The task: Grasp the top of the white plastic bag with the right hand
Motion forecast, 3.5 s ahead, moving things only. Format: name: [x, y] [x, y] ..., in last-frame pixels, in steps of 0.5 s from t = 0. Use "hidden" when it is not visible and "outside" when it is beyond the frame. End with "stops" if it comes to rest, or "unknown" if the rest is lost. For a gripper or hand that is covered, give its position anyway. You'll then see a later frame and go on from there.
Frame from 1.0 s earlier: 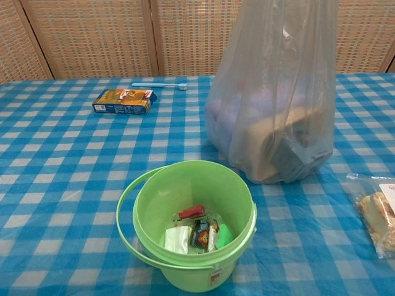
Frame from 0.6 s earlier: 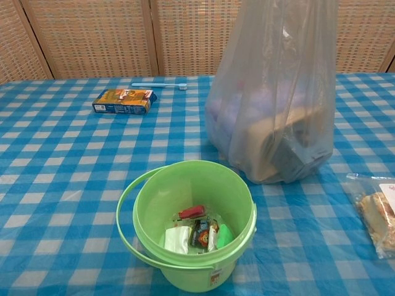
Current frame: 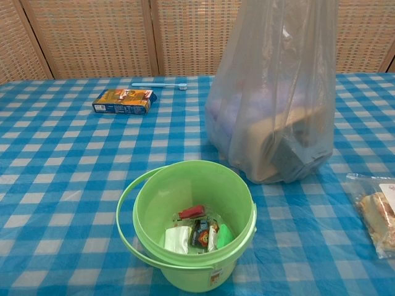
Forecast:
translucent white plastic bag with items: [276, 96] [276, 96] [269, 96] [269, 97] [261, 94] [250, 93] [243, 97] [244, 98]

